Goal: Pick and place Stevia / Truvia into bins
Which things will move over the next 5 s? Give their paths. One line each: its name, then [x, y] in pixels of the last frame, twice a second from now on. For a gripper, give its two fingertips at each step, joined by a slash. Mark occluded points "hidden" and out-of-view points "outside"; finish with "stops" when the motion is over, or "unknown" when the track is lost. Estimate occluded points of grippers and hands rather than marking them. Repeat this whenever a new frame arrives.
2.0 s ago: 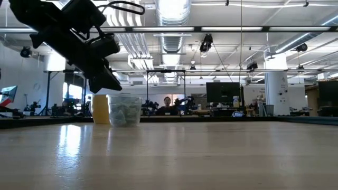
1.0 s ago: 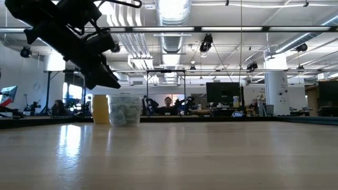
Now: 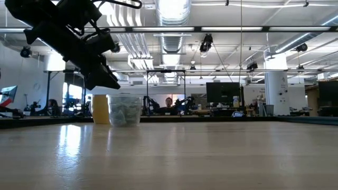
green and white sweetener packet: hidden hidden [262, 79] [190, 59] [152, 59] [138, 72] [124, 85] [124, 89] [115, 96] stops
robot's left gripper: [116, 80]/[118, 86] [117, 77]/[120, 83] [110, 57]/[111, 60] [98, 55]/[93, 55] [86, 72]/[78, 72] [86, 73]/[79, 72] [86, 74]/[78, 74] [86, 74]/[79, 74] [87, 74]/[79, 73] [102, 61]/[95, 59] [152, 38]/[138, 37]
robot's right gripper: outside outside [261, 77]/[261, 77] [192, 72]/[193, 71] [153, 51]/[153, 51] [129, 76]/[129, 76] [122, 85]/[122, 86] [122, 85]/[123, 86] [128, 76]/[131, 77] [195, 40]/[193, 45] [324, 41]/[311, 48]

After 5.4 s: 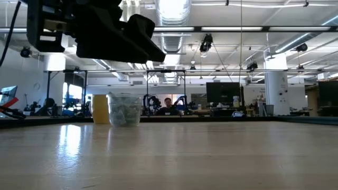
green and white sweetener packet: hidden hidden hidden hidden hidden hidden [307, 154] [221, 140] [171, 132] [176, 132] [180, 131]
green and white sweetener packet: hidden hidden hidden hidden hidden hidden hidden hidden [186, 135] [205, 135] [208, 135]
robot's left gripper: [164, 59]/[150, 61] [158, 69]/[144, 70] [157, 71]/[142, 72] [158, 69]/[145, 70] [157, 71]/[143, 73] [155, 75]/[141, 77] [153, 78]/[139, 79] [143, 90]/[127, 92] [150, 100]/[142, 106] [172, 121]/[168, 128] [173, 128]/[169, 135]
robot's right gripper: outside outside outside outside outside outside outside [203, 140]/[200, 139] [181, 128]/[180, 127] [207, 138]/[206, 138] [211, 139]/[210, 139]

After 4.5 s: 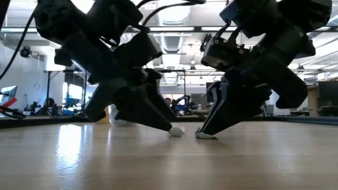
green and white sweetener packet: [176, 132] [180, 131] [180, 131] [168, 123] [151, 86] [137, 89] [123, 93] stops
green and white sweetener packet: [205, 135] [208, 135] [213, 136] [214, 136] [214, 136] [214, 136] [214, 136] [218, 138] [226, 140] [225, 141] [212, 139]
robot's left gripper: [172, 121]/[168, 128] [173, 128]/[169, 135] [172, 135]/[170, 138] [164, 130]/[164, 130] [148, 90]/[148, 90] [125, 77]/[125, 77] [122, 87]/[123, 90] [123, 72]/[126, 77] [121, 67]/[124, 71] [120, 69]/[123, 73] [120, 69]/[122, 73]
robot's right gripper: [207, 138]/[206, 138] [211, 139]/[210, 139] [218, 141]/[216, 140] [220, 142]/[218, 141] [220, 143]/[218, 142] [219, 142]/[217, 142] [219, 142]/[217, 141] [223, 142]/[219, 140] [230, 141]/[216, 136] [228, 140]/[213, 136] [210, 143]/[200, 140]

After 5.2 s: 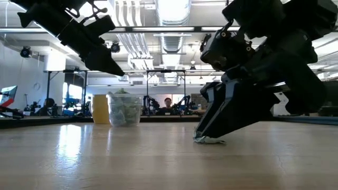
green and white sweetener packet: [208, 139] [185, 111] [143, 67] [130, 64] [130, 82] [129, 91] [127, 94] stops
robot's left gripper: [119, 70]/[122, 74] [119, 69]/[122, 73] [100, 52]/[100, 53] [89, 52]/[88, 51] [89, 53]/[88, 53] [89, 53]/[88, 53] [93, 48]/[93, 47] [109, 4]/[104, 2] [113, 19]/[110, 17] [90, 28]/[87, 25] [89, 36]/[85, 33]
robot's right gripper: [207, 145]/[200, 143] [189, 118]/[188, 117] [140, 61]/[141, 61] [136, 58]/[136, 58] [128, 84]/[128, 84] [132, 91]/[135, 91] [142, 72]/[145, 74] [180, 28]/[180, 32] [229, 16]/[226, 21] [253, 15]/[248, 21] [265, 22]/[258, 28]

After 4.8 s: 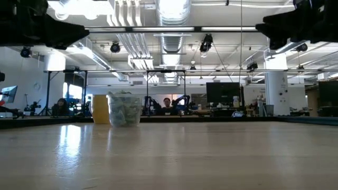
robot's left gripper: [91, 35]/[87, 33] [89, 42]/[84, 39] [87, 57]/[81, 55] [89, 59]/[83, 57] [90, 65]/[84, 64] [90, 69]/[84, 68] [90, 71]/[84, 71] stops
robot's right gripper: [261, 19]/[254, 25] [270, 29]/[263, 35] [268, 44]/[262, 49] stops

